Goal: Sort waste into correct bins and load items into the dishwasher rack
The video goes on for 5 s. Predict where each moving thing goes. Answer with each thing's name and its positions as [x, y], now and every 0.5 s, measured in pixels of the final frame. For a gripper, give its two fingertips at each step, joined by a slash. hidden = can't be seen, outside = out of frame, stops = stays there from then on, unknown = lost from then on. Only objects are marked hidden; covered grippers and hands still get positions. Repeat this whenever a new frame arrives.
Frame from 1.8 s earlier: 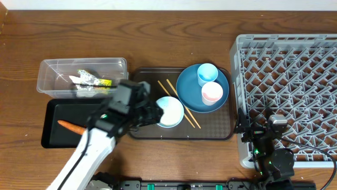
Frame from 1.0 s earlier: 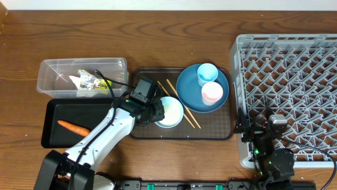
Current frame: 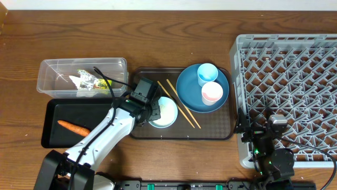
light blue bowl: [163, 112] [159, 112] [155, 112] hidden hidden hidden hidden hidden hidden [153, 111] [153, 111]
white rice: [163, 112] [159, 112] [155, 112] hidden hidden hidden hidden hidden hidden hidden hidden
robot's left gripper: [147, 113]/[154, 111] [139, 112]/[145, 111] [138, 102]/[145, 101] [156, 112]/[163, 112] [159, 117]/[166, 117] [161, 116]/[168, 116] [159, 116]/[166, 116] [159, 116]/[166, 116] [159, 116]/[166, 116] [161, 105]/[168, 105] [160, 105]/[167, 105]

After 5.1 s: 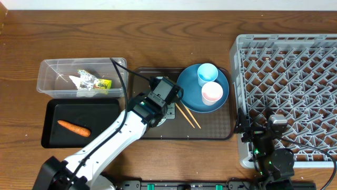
light blue bowl: [153, 111] [153, 111] [153, 111] [153, 111] [153, 111] [152, 111] [151, 111] [151, 111] [132, 111] [113, 111] [97, 110]
robot's left gripper: [160, 106]/[167, 106] [163, 110]/[170, 110] [163, 111]/[169, 111] [163, 112]/[169, 112] [163, 113]/[170, 113] [163, 113]/[170, 113] [165, 113]/[168, 113] [166, 113]/[167, 113] [162, 109]/[163, 109] [127, 106]/[128, 105] [104, 103]/[105, 103]

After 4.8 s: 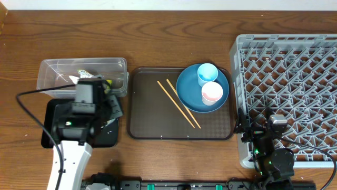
light blue bowl: [101, 111] [92, 110] [84, 108] [83, 107] [81, 106] [84, 108] [85, 109] [87, 110] [87, 109] [90, 108] [94, 106]
white rice: hidden hidden [82, 115] [83, 118] [90, 123] stops
robot's left gripper: [112, 104]/[112, 104] [95, 102]/[96, 101] [85, 99]/[85, 99] [79, 102]/[79, 102] [76, 104]/[76, 104] [79, 104]/[78, 104] [79, 105]/[78, 104] [80, 105]/[80, 105] [80, 105]/[79, 105] [78, 104]/[78, 104] [82, 103]/[82, 103]

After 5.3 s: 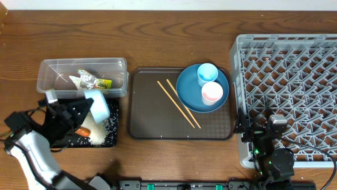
light blue bowl: [97, 106] [103, 110] [109, 114] [122, 116] [135, 118] [144, 119] stops
robot's left gripper: [93, 100]/[93, 100] [102, 110]/[103, 110] [116, 113]/[116, 113] [146, 112]/[146, 112] [151, 120]/[164, 121] [150, 107]/[170, 109] [145, 115]/[170, 116] [154, 109]/[177, 109] [159, 112]/[182, 110] [172, 114]/[194, 113] [176, 121]/[198, 122]

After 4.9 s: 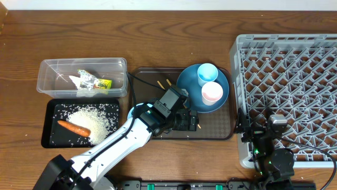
robot's left gripper: [177, 121]/[198, 121] [173, 125]/[195, 125] [173, 125]/[195, 125] [172, 123]/[194, 124] [170, 122]/[192, 123] [169, 123]/[191, 125] [169, 123]/[191, 125] [175, 117]/[196, 118] [185, 101]/[205, 98] [190, 94]/[210, 89] [195, 97]/[212, 93]

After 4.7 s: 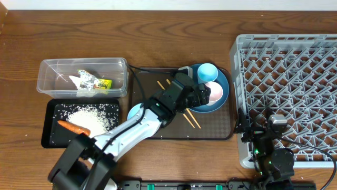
pink cup: [212, 93] [212, 93] [212, 94] [211, 96] [210, 97] [208, 97] [203, 93] [204, 90] [207, 93] stops
robot's left gripper: [193, 94]/[210, 89] [196, 97]/[211, 94] [196, 96]/[206, 94] [196, 96]/[204, 95] [197, 97]/[202, 96] [199, 96]/[200, 96] [191, 93]/[192, 93] [189, 82]/[189, 82] [198, 90]/[198, 90] stops
robot's right gripper: [240, 109]/[266, 109] [240, 109]/[266, 109] [240, 109]/[266, 109] [240, 109]/[266, 109] [240, 109]/[266, 109] [240, 109]/[266, 109] [240, 109]/[266, 109] [240, 109]/[266, 109] [234, 111]/[257, 109] [230, 132]/[249, 113] [214, 144]/[221, 112]

